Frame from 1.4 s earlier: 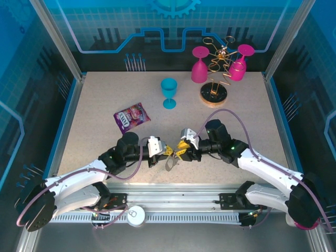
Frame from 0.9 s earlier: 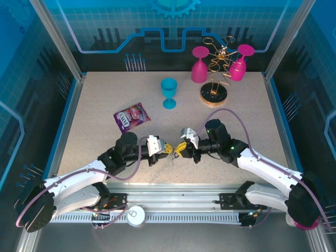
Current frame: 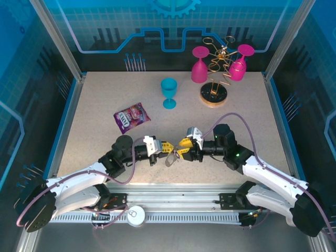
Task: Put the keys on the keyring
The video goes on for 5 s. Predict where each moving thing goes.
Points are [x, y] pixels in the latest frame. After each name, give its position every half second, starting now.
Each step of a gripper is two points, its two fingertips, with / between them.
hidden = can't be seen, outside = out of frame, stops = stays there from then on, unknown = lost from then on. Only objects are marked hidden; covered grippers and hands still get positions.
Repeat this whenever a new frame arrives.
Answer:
key with black tag: [177, 155] [174, 154] [178, 155] [178, 156] [176, 156] [176, 156] [176, 155] [176, 154] [176, 154] [176, 152] [178, 148]
robot's right gripper: [178, 151]/[180, 145] [175, 149]/[176, 145] [176, 149]/[176, 149] [175, 149]/[175, 149] [178, 149]/[179, 142] [177, 152]/[178, 147] [177, 150]/[177, 150] [175, 151]/[178, 143] [179, 159]/[181, 149] [174, 155]/[176, 148] [179, 148]/[179, 148]

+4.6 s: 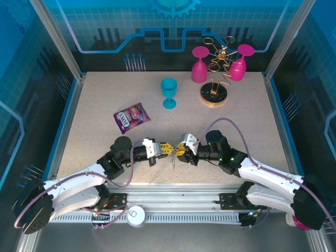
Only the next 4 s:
metal key holder with rings: [173, 159] [173, 155] [176, 153] [157, 152] [149, 153] [164, 152] stops
key with black tag: [177, 151] [178, 147] [180, 144] [166, 143] [165, 145] [186, 146] stops
robot's left gripper: [173, 149]/[173, 149] [172, 147]/[172, 147] [170, 143]/[171, 150] [130, 119]/[149, 130] [109, 120]/[130, 120] [108, 124]/[129, 124] [104, 129]/[123, 127] [107, 121]/[125, 120] [108, 118]/[126, 118]
robot's right gripper: [175, 153]/[176, 149] [179, 148]/[179, 147] [179, 143]/[179, 143] [157, 138]/[158, 138] [167, 143]/[167, 143] [200, 147]/[202, 135] [218, 130]/[231, 127] [218, 117]/[233, 115] [218, 117]/[234, 115]

